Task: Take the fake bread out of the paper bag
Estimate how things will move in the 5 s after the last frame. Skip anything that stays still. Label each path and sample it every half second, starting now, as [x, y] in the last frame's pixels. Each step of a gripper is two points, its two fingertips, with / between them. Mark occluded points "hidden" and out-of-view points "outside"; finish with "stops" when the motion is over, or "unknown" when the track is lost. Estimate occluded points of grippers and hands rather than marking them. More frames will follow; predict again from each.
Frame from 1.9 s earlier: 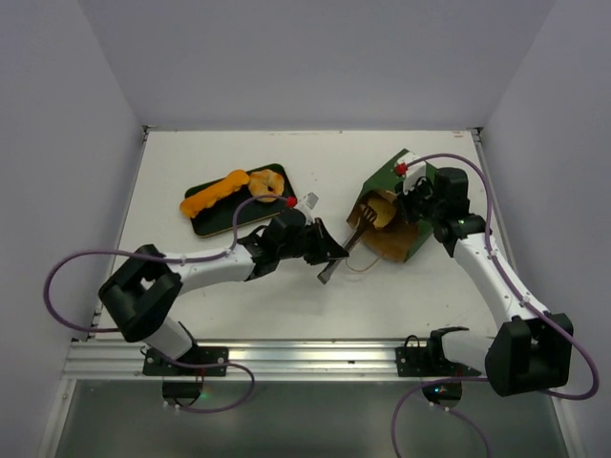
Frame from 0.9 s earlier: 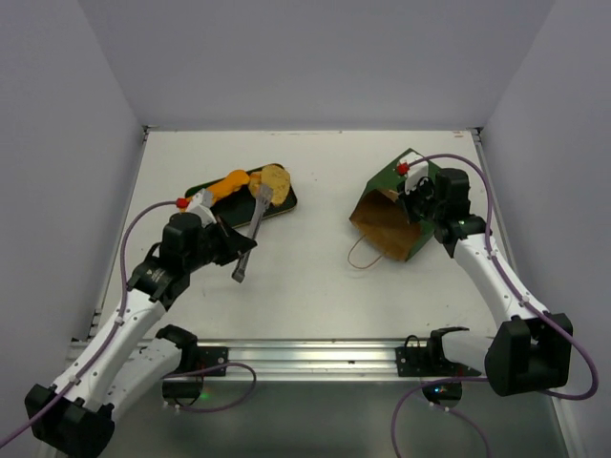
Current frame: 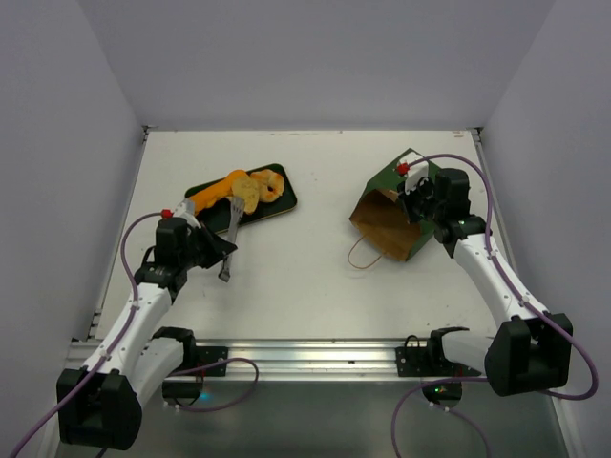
green paper bag: [397, 206] [397, 206] [397, 206] [397, 206] [397, 206] [392, 211] [385, 210] [385, 210] [387, 212] [389, 211] [392, 211]
metal tongs: [231, 239] [232, 240] [229, 242] [224, 241] [218, 234] [251, 240] [274, 262] [313, 275] [350, 262] [368, 249] [381, 238]
robot's left gripper: [234, 247]/[234, 247] [229, 250]/[236, 245] [224, 254]/[234, 248] [219, 251]/[229, 245] [211, 244]/[221, 239] [248, 251]/[254, 251] [267, 274]/[271, 275] [310, 303]/[315, 304] [346, 267]/[352, 267] [361, 256]/[371, 254] [371, 247]/[382, 245]
robot's right gripper: [397, 201]/[398, 200] [397, 201]/[398, 200] [397, 201]/[398, 200] [397, 201]/[398, 200] [397, 201]/[398, 201] [389, 209]/[390, 208] [383, 211]/[384, 210] [384, 210]/[385, 209] [384, 217]/[384, 217] [383, 213]/[383, 212] [383, 212]/[383, 211]

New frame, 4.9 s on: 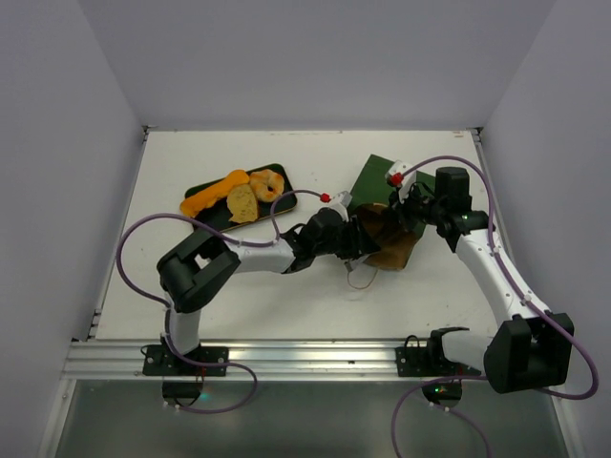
metal tongs: [378, 240] [387, 234] [380, 238] [367, 245] [345, 254] [334, 262] [325, 267] [302, 259] [275, 236] [267, 224] [266, 224]
round golden bun: hidden hidden hidden hidden [383, 224] [376, 232] [371, 235] [347, 222] [305, 198] [284, 192] [283, 194]
robot's left gripper: [369, 250]/[379, 248] [376, 244]/[386, 243] [379, 246]/[384, 245] [359, 254]/[364, 254] [339, 262]/[344, 262] [328, 271]/[333, 271] [321, 274]/[326, 274] [299, 280]/[304, 281] [269, 236]/[275, 234] [265, 230]/[269, 227] [264, 232]/[269, 228]
robot's right gripper: [382, 212]/[383, 211] [382, 213]/[383, 212] [383, 213]/[384, 212] [386, 209]/[387, 208] [389, 206]/[390, 206] stops

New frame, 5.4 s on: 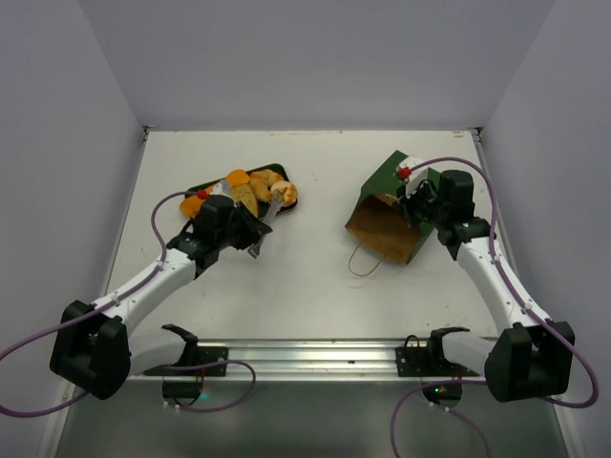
metal tongs: [265, 224] [265, 223] [266, 221] [265, 219] [269, 221] [301, 271] [325, 267] [349, 252] [372, 237] [380, 231] [386, 227]
robot's left gripper: [264, 232]/[269, 229] [263, 233]/[270, 227] [261, 232]/[270, 226] [260, 230]/[269, 223] [263, 229]/[270, 226] [292, 282]/[297, 284] [324, 280]/[330, 281] [352, 255]/[360, 253] [362, 246]/[371, 242] [367, 239]/[376, 234] [377, 236]/[382, 233]
robot's right gripper: [393, 204]/[394, 204] [393, 204]/[394, 204] [393, 204]/[394, 204] [393, 204]/[394, 204] [392, 206]/[393, 205] [388, 198]/[388, 197] [384, 213]/[385, 212] stops

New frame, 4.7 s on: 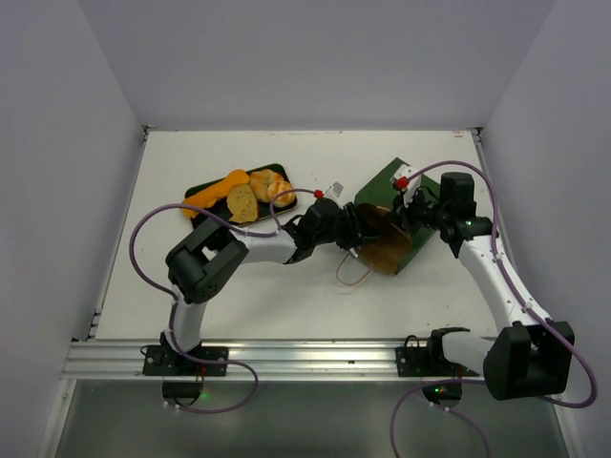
metal tongs: [383, 228] [388, 225] [367, 235] [336, 255] [322, 261] [308, 264] [275, 253] [246, 233] [231, 238] [215, 243] [207, 249]
dark brown croissant: hidden hidden hidden [382, 227] [373, 229] [364, 229] [327, 210] [277, 186] [254, 193] [231, 199] [217, 209]
robot's left gripper: [371, 238]/[379, 233] [379, 236]/[384, 232] [360, 243]/[365, 241] [330, 263]/[335, 262] [317, 270]/[321, 269] [304, 275]/[309, 274] [266, 261]/[271, 261] [241, 237]/[246, 233] [218, 235]/[219, 228] [212, 250]/[212, 243] [214, 256]/[213, 249]
robot's right gripper: [384, 216]/[385, 215] [386, 215]/[387, 214] [392, 210]/[392, 209] stops

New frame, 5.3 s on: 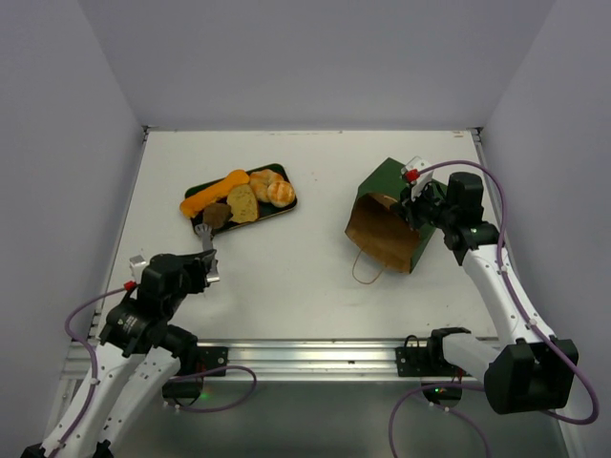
metal tongs: [208, 253] [208, 255] [209, 257] [209, 256] [210, 252] [231, 242] [284, 246] [319, 265] [338, 260] [353, 249] [365, 240]
robot's left gripper: [214, 258]/[213, 251] [213, 261]/[212, 254] [214, 262]/[213, 256] [215, 264]/[213, 254] [214, 264]/[213, 253] [226, 244]/[226, 239] [276, 247]/[278, 244] [309, 277]/[311, 276] [348, 270]/[351, 269] [350, 254]/[353, 252] [362, 248]/[367, 242]

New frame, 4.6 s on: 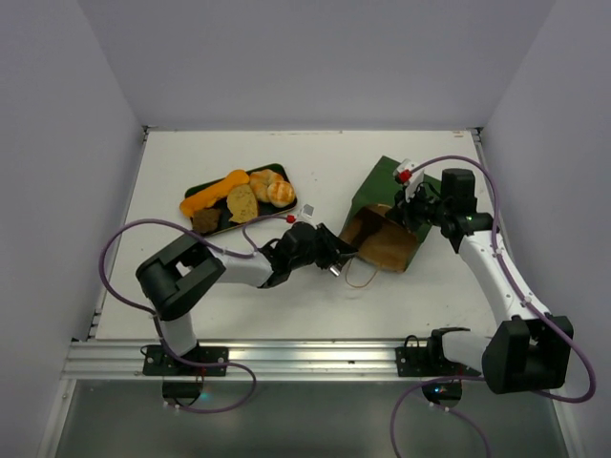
metal tongs: [357, 246] [368, 238] [372, 235] [375, 231] [377, 226] [371, 230] [355, 242] [350, 248] [347, 252] [350, 255] [355, 252]
robot's left gripper: [354, 253]/[357, 250] [362, 247]/[368, 240] [364, 245]/[371, 236] [364, 238]/[370, 229] [367, 234]/[371, 227] [364, 236]/[368, 231] [351, 247]/[356, 243] [343, 260]/[348, 256] [343, 262]/[348, 257] [344, 265]/[352, 259] [350, 264]/[358, 257]

